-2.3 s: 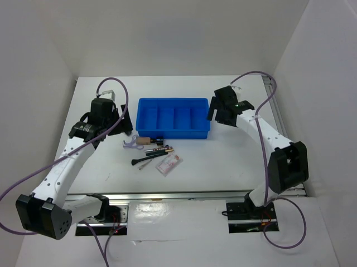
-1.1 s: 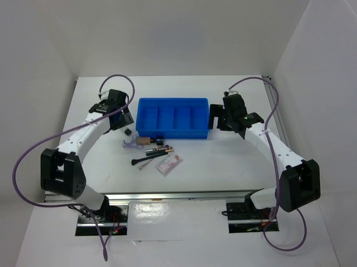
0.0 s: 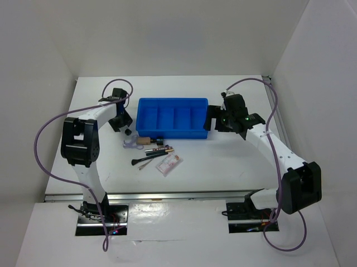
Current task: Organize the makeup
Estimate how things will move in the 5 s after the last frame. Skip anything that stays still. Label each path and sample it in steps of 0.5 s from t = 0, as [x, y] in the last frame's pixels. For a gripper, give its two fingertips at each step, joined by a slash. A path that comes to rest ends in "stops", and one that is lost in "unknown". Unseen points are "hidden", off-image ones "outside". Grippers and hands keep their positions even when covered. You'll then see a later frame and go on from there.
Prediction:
clear bottle with black cap: [126, 128] [125, 127] [124, 116] [140, 105] [148, 111] [147, 117] stops
mint green spatula: hidden hidden hidden [118, 122] hidden hidden hidden [118, 122] [118, 122] [117, 122] [127, 115]
robot's left gripper: [120, 131]/[127, 126] [121, 130]/[128, 125] [118, 119]/[124, 116] [142, 101]/[149, 101] [145, 112]/[151, 113] [142, 110]/[153, 111] [107, 111]/[122, 108] [110, 126]/[123, 122] [112, 125]/[121, 121] [116, 123]/[116, 123] [117, 113]/[117, 113]

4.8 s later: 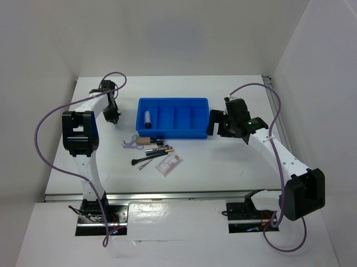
mint green spatula: [116, 122] [143, 104] [157, 107] [165, 116] [164, 121] stops
lilac eyelash curler: [133, 143] [133, 143] [133, 143] [133, 143] [133, 143] [133, 143] [133, 143] [133, 143] [132, 143] [128, 138] [128, 120]
robot's left gripper: [116, 122]/[116, 122] [141, 101]/[141, 101] [164, 115]/[164, 115] [166, 114]/[167, 114] [157, 115]/[165, 115] [109, 143]/[120, 140] [115, 146]/[123, 143] [119, 147]/[125, 144] [122, 144]/[123, 144] [116, 140]/[116, 140] [120, 118]/[120, 118]

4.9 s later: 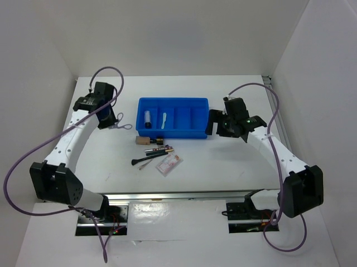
lilac eyelash curler: [120, 122] [157, 110] [161, 111] [163, 112] [164, 116] [165, 118] [164, 118] [164, 117] [164, 117] [164, 115] [165, 113]
robot's left gripper: [110, 126]/[110, 126] [154, 101]/[154, 101] [153, 112]/[153, 112] [154, 111]/[154, 111] [156, 113]/[158, 113] [161, 110]/[163, 110] [154, 113]/[162, 114] [156, 113]/[160, 113] [159, 115]/[159, 115] [157, 111]/[157, 111] [157, 110]/[157, 110]
robot's right gripper: [206, 132]/[224, 134] [211, 130]/[229, 134] [213, 131]/[232, 135] [213, 131]/[231, 135] stops

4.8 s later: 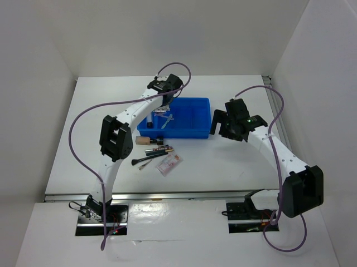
lilac eyelash curler: [163, 114] [167, 111] [169, 108] hidden hidden hidden hidden [168, 121] stops
robot's left gripper: [156, 112]/[156, 112] [157, 103]/[157, 103] [152, 110]/[152, 110] [159, 113]/[159, 113] [157, 117]/[157, 117] [156, 116]/[156, 116] [156, 114]/[156, 114] [162, 115]/[168, 113] [157, 109]/[164, 107] [117, 138]/[124, 136] [110, 136]/[118, 133]
robot's right gripper: [211, 132]/[229, 137] [211, 132]/[229, 137] [211, 133]/[229, 137] [211, 134]/[229, 139] [212, 136]/[230, 140] [212, 138]/[231, 142] [212, 138]/[231, 142] [212, 138]/[231, 142] [212, 137]/[231, 141] [182, 144]/[200, 142] [154, 151]/[172, 148]

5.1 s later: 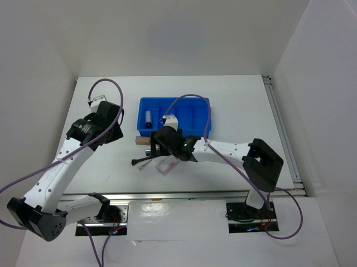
robot's left gripper: [110, 136]/[117, 133] [110, 136]/[118, 133] [110, 135]/[117, 133] [110, 136]/[117, 134] [111, 136]/[118, 134] [109, 135]/[116, 132] [105, 135]/[113, 132] [104, 135]/[112, 133] [104, 135]/[111, 133] [101, 135]/[109, 132] [100, 136]/[108, 133]
robot's right gripper: [152, 149]/[170, 146] [150, 143]/[166, 142] [154, 140]/[167, 140] [159, 141]/[168, 142] [166, 145]/[173, 145] [162, 132]/[170, 132] [148, 112]/[155, 111] [139, 114]/[154, 111] [147, 116]/[163, 113] [149, 146]/[163, 137] [143, 150]/[157, 139]

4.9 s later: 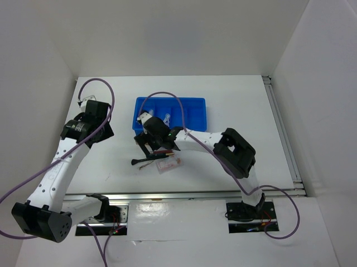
beige foundation bottle: [146, 142] [146, 144] hidden [139, 144] [137, 138] [137, 119] hidden hidden hidden [150, 112] [150, 112]
robot's left gripper: [100, 136]/[108, 133] [100, 136]/[108, 133] [100, 136]/[108, 133] [100, 137]/[108, 134] [100, 137]/[108, 134] [99, 136]/[107, 133] [94, 131]/[101, 127] [94, 131]/[102, 127] [102, 141]/[109, 138] stops
robot's right gripper: [143, 150]/[157, 139] [142, 149]/[155, 138] [142, 151]/[150, 143] [140, 152]/[146, 146] [141, 148]/[144, 144] [139, 127]/[143, 124] [145, 117]/[150, 115] [139, 116]/[154, 112] [161, 123]/[174, 121] [165, 158]/[184, 156] [149, 166]/[166, 162]

